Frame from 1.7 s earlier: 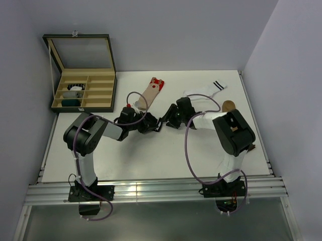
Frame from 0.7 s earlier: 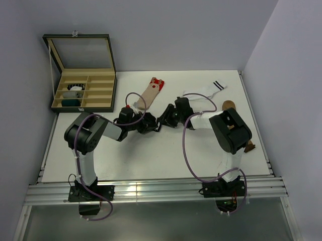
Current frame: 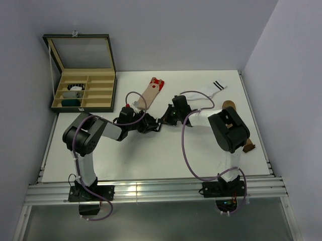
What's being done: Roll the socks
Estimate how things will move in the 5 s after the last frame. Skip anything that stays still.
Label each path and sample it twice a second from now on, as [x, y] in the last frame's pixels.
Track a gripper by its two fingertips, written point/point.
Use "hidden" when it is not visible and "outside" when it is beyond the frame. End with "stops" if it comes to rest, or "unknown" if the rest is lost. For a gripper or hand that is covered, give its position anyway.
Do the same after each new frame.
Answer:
robot's left gripper: [156, 127]/[158, 125] [149, 127]/[158, 125] [158, 127]/[167, 131] [163, 128]/[169, 132] [166, 129]/[166, 129] [160, 124]/[160, 124] [156, 125]/[156, 125] [155, 126]/[155, 126] [155, 126]/[155, 126] [153, 127]/[156, 125] [153, 128]/[160, 129]
robot's right gripper: [160, 122]/[160, 122] [165, 123]/[165, 123] [167, 125]/[167, 125] [166, 125]/[166, 125] [166, 124]/[167, 125] [167, 112]/[174, 118] [162, 117]/[169, 121] [158, 120]/[164, 124] [157, 120]/[160, 122] [160, 121]/[160, 121] [162, 123]/[162, 123]

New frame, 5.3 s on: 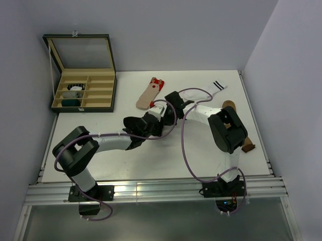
robot's left gripper: [156, 124]/[164, 127] [158, 128]/[161, 129] [157, 126]/[157, 126] [154, 124]/[154, 124] [154, 127]/[154, 127] [155, 127]/[155, 127] [156, 127]/[156, 127] [158, 127]/[158, 127] [152, 124]/[158, 123] [158, 127]/[165, 130] [159, 127]/[166, 131]
robot's right gripper: [163, 124]/[163, 124] [163, 125]/[163, 125] [162, 122]/[166, 124] [159, 114]/[165, 118] [158, 119]/[164, 123] [157, 120]/[163, 124] [158, 121]/[164, 124] [161, 122]/[164, 123] stops

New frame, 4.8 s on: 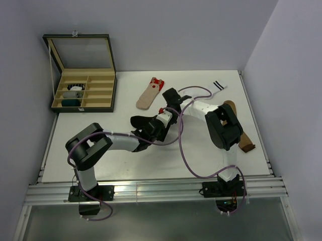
black sock: [150, 124] [150, 125] [150, 125] [151, 125] [151, 125] [146, 125] [141, 125] [144, 124] [153, 124] [159, 124] [159, 125]
robot's left gripper: [159, 128]/[166, 132] [158, 126]/[167, 131] [161, 125]/[168, 129] [161, 125]/[168, 128] [163, 127]/[163, 127] [162, 127]/[162, 127] [158, 125]/[158, 125] [147, 127]/[147, 127] [154, 125]/[154, 125] [172, 133]/[172, 133] [171, 135]/[171, 135]
robot's right gripper: [163, 123]/[165, 124] [162, 123]/[164, 124] [162, 123]/[164, 125] [163, 122]/[165, 123] [163, 122]/[165, 123] [168, 118]/[173, 122] [169, 114]/[175, 118] [164, 115]/[170, 119] [162, 115]/[168, 117] [175, 116]/[181, 117] [171, 122]/[177, 123]

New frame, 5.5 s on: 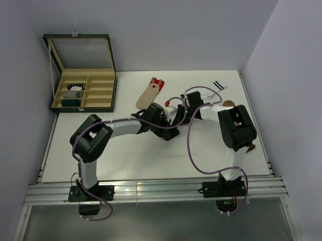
robot's left gripper: [169, 136]/[169, 136] [165, 135]/[165, 135] [165, 136]/[165, 136] [167, 136]/[167, 136] [168, 136]/[168, 136] [168, 134]/[168, 134] [168, 132]/[168, 132] [167, 132]/[168, 131] [165, 131]/[168, 130] [154, 126]/[161, 127] [161, 123]/[169, 128]
robot's right gripper: [173, 124]/[173, 124] [173, 124]/[173, 124] [173, 124]/[173, 124] [173, 124]/[173, 124] [178, 114]/[185, 117] [172, 129]/[179, 134] [170, 127]/[176, 131] [171, 126]/[176, 131] [173, 127]/[174, 128] stops

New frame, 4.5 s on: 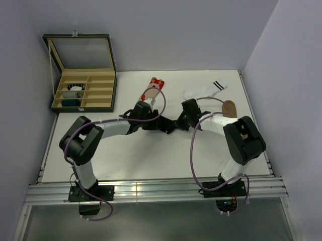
black sock: [153, 123] [154, 126] [161, 124] [160, 124] [160, 124] [160, 124] [160, 124] [157, 123] [154, 123] [147, 126] [145, 127]
robot's left gripper: [155, 126]/[162, 127] [160, 123]/[168, 129] [165, 124]/[173, 131] [166, 130]/[167, 131] [167, 130]/[167, 131] [164, 125]/[170, 131] [165, 127]/[170, 131] [166, 130]/[166, 130] [163, 127]/[163, 127] [156, 131]/[157, 130] [156, 131]/[156, 131]
robot's right gripper: [174, 126]/[175, 126] [173, 125]/[174, 125] [172, 125]/[173, 125] [172, 125]/[172, 125] [172, 125]/[172, 125] [171, 125]/[172, 125] [170, 125]/[171, 125] [170, 125]/[171, 125] [170, 120]/[177, 125] [169, 115]/[176, 120] [163, 123]/[170, 127]

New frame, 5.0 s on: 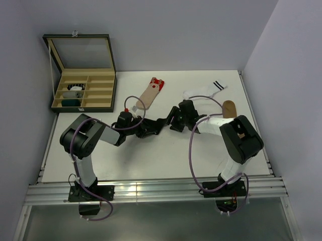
black sock: [145, 127] [144, 127] [143, 127] [142, 127] [149, 128] [155, 129] [156, 130] [155, 128] [151, 127] [149, 128] [148, 132]
robot's left gripper: [156, 131]/[156, 131] [155, 132]/[156, 132] [154, 133]/[156, 132] [147, 130]/[154, 126] [154, 125]/[166, 130] [157, 127]/[166, 133] [161, 130]/[161, 130] [161, 130]/[162, 130] [159, 127]/[159, 127] [158, 129]/[158, 129] [156, 137]/[156, 137]
robot's right gripper: [163, 123]/[170, 127] [157, 122]/[164, 126] [158, 124]/[159, 124] [160, 124]/[160, 124] [162, 125]/[162, 125] [162, 126]/[163, 126] [162, 125]/[163, 125] [162, 118]/[169, 122] [171, 112]/[178, 117] [167, 114]/[173, 117] [157, 115]/[163, 115]

